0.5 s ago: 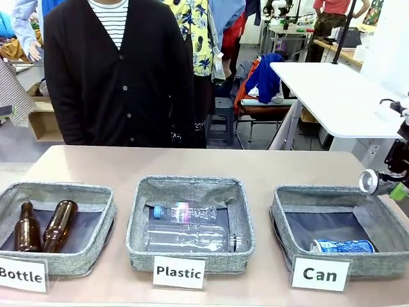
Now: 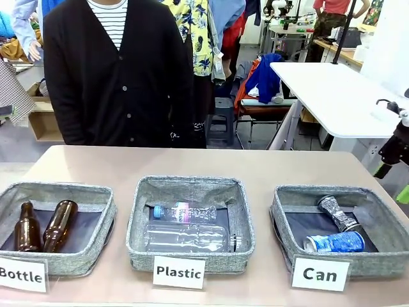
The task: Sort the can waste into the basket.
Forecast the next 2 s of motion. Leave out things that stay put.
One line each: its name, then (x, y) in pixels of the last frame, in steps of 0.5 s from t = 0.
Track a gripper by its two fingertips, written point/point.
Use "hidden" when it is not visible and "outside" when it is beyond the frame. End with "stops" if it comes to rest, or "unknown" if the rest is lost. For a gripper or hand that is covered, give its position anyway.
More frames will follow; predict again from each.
robot's right gripper: (375, 181)/(395, 201) (355, 165)/(366, 180) (304, 120)/(306, 104) (297, 108)/(303, 81) (298, 112)/(302, 87)

